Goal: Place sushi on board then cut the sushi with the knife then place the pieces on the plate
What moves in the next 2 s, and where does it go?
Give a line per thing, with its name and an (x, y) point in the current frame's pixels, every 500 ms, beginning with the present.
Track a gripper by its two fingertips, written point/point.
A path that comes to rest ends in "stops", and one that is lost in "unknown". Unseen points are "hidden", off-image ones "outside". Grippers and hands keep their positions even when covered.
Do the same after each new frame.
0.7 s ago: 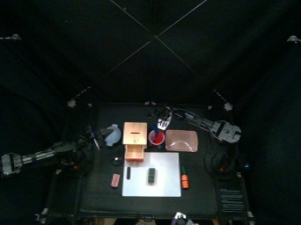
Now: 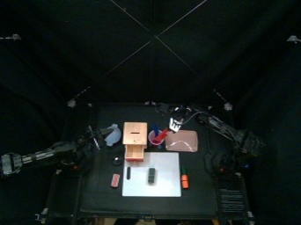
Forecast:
red plastic knife: (161, 136) (157, 150) (157, 153) stops
robot's left gripper: (112, 131)/(112, 131) (123, 153)/(123, 153) (134, 166)/(134, 166) (138, 153)/(138, 154) (139, 154)/(139, 154)
robot's right gripper: (168, 130)/(168, 129) (166, 152)/(167, 150) (168, 156)/(168, 154) (169, 156)/(169, 154) (171, 162)/(171, 160)

